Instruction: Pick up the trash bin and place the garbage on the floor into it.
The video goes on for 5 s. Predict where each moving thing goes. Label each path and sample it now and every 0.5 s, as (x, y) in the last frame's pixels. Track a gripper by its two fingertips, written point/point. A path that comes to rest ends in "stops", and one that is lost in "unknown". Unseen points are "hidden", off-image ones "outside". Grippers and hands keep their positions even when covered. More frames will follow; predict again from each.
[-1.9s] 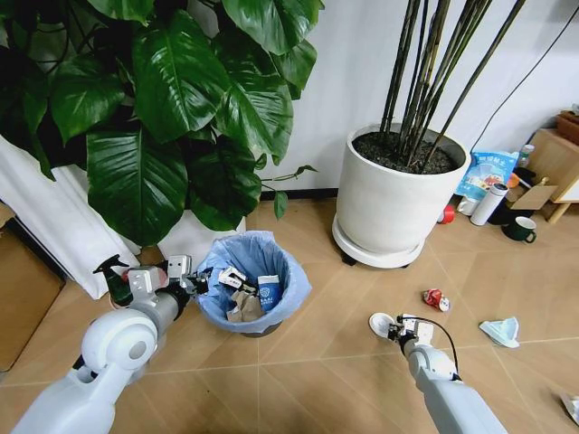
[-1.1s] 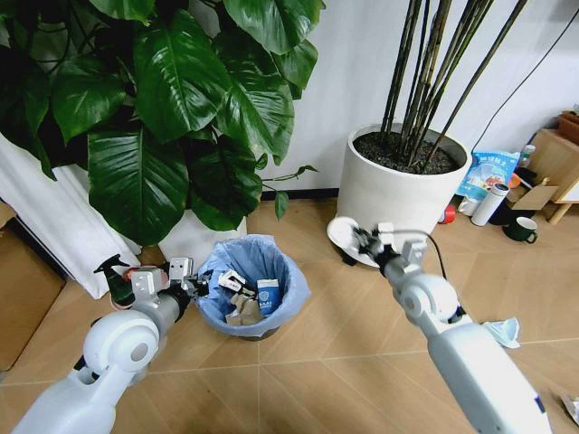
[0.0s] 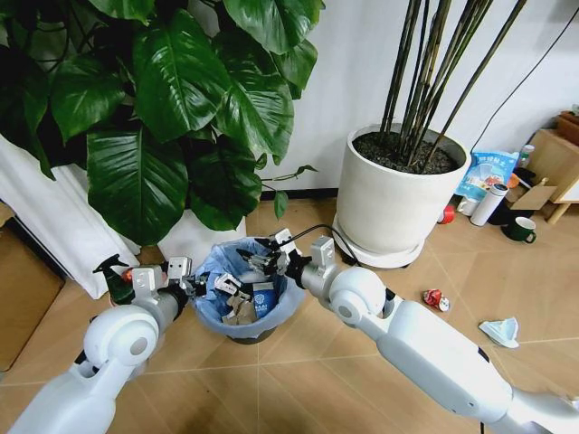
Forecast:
crushed red can: (436, 299) (436, 299) (433, 299) hidden (376, 302) (355, 303) (345, 303) (342, 302) (341, 301) (344, 293) (347, 282)
light blue face mask: (501, 332) (501, 332) (499, 332) (483, 333) hidden (406, 337) (403, 337) stops
crumpled white paper: (574, 410) (574, 410) (572, 411) (564, 415) hidden (475, 421) hidden (471, 421) (471, 421) hidden hidden
robot's right gripper: (255, 241)/(240, 251) (317, 245)/(289, 257) (375, 272)/(344, 280) (403, 278)/(371, 283) (404, 282)/(372, 286) (406, 284)/(374, 288) (383, 291)/(356, 295) (359, 298)/(335, 303) (355, 297)/(332, 303) (349, 299)/(336, 302) (350, 301)/(339, 303)

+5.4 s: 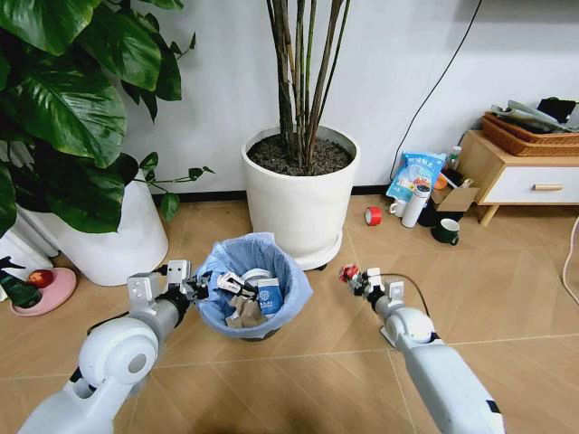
crushed red can: (350, 274) (341, 230) (270, 228) (266, 311) (270, 310) (273, 308) stops
light blue face mask: (400, 336) (400, 336) (400, 336) hidden hidden (400, 336) (400, 336) (399, 336) (399, 336) (404, 323) (376, 250)
robot's right gripper: (358, 272)/(346, 274) (353, 230)/(340, 234) (282, 225)/(268, 234) (269, 249)/(247, 268) (353, 233)/(323, 243) (422, 302)/(392, 303) (422, 331)/(393, 327) (413, 331)/(386, 327) (405, 334)/(391, 331) (401, 323)/(401, 323) (387, 248)/(386, 248)

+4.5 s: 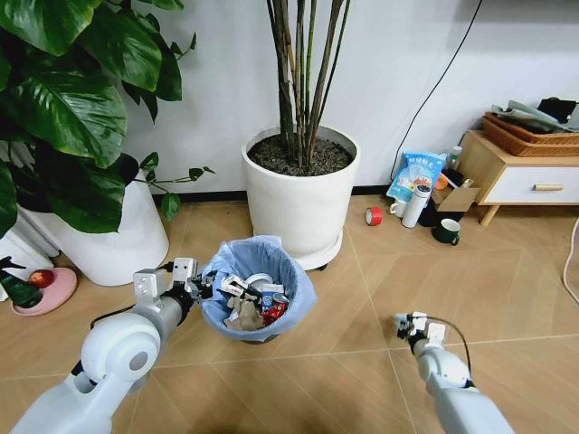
white round lid: (259, 284) (258, 286) (258, 289) (256, 289) (254, 288) (253, 288) (253, 288) (255, 290) (258, 292) (263, 295) (264, 294)
light blue face mask: (404, 323) (376, 250) (297, 235) (259, 252) (260, 287) (263, 302) (264, 304) (266, 306) (268, 309) (273, 313) (274, 311)
robot's left gripper: (214, 273)/(215, 273) (215, 276)/(215, 276) (215, 277)/(215, 277) (213, 276)/(213, 276) (212, 275)/(212, 275) (211, 275)/(211, 275) (208, 274)/(209, 274) (210, 277)/(210, 277) (215, 279)/(215, 279) (222, 283)/(222, 283) (221, 280)/(222, 280)
robot's right gripper: (401, 323)/(401, 323) (387, 248)/(386, 248) (291, 233)/(291, 233) (253, 255)/(249, 258) (258, 258)/(241, 277) (286, 230)/(259, 251) (379, 236)/(348, 247) (448, 296)/(417, 306) (484, 375)/(451, 384) (503, 418)/(468, 421) (481, 414)/(448, 416)

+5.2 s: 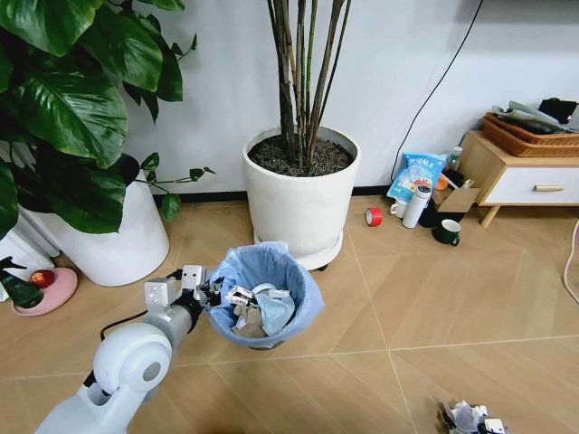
crumpled white paper: (469, 420) (469, 411) (466, 382) (426, 293) (349, 242) (319, 248) (290, 254) (266, 263) (264, 278) (263, 294) (262, 303)
robot's right gripper: (479, 414)/(446, 415) (465, 409)/(448, 409) (452, 381)/(452, 381) (417, 291)/(417, 291) (318, 236)/(317, 236) (253, 254)/(253, 254) (249, 264)/(238, 274) (259, 252)/(235, 275) (259, 260)/(234, 285) (278, 245)/(253, 266) (357, 224)/(325, 236)

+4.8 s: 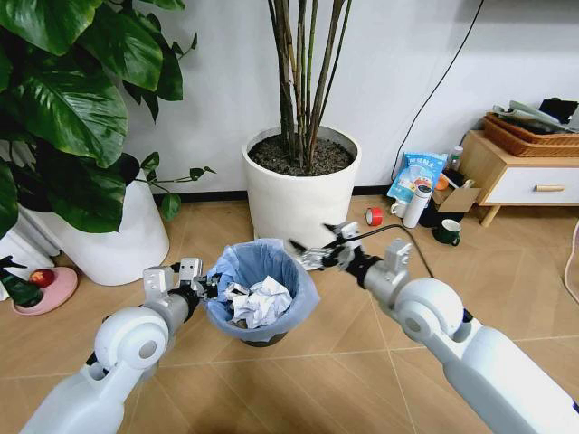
robot's right gripper: (325, 225)/(296, 239) (388, 227)/(354, 236) (397, 252)/(362, 259) (410, 258)/(373, 264) (409, 259)/(372, 266) (409, 259)/(372, 266) (409, 259)/(372, 266) (409, 259)/(372, 266) (424, 265)/(384, 271) (422, 270)/(382, 276) (419, 273)/(380, 280)

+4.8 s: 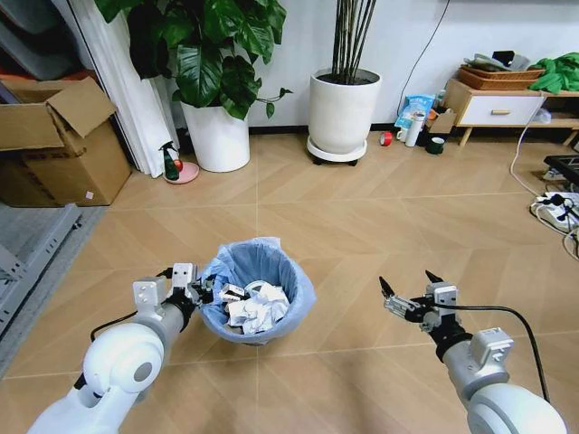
trash bin with blue liner: (256, 291) (256, 293) (256, 295) (256, 294) (256, 295) (257, 295) (257, 295) (257, 295) (252, 296) (230, 299) (210, 300)
white round lid: (256, 290) (256, 292) (256, 293) (256, 292) (256, 293) (256, 293) (256, 293) (256, 294) (251, 294) (233, 297) hidden
crumpled white paper: (258, 307) (258, 309) (258, 311) (258, 310) (258, 311) (259, 311) (259, 310) (259, 311) (255, 311) (234, 309) (215, 308)
robot's left gripper: (214, 277)/(214, 277) (213, 280)/(213, 280) (213, 281)/(213, 281) (213, 280)/(214, 280) (213, 281)/(213, 281) (214, 281)/(214, 281) (213, 283)/(213, 283) (213, 283)/(213, 283) (214, 282)/(214, 282) (183, 298)/(183, 298) (171, 296)/(171, 296)

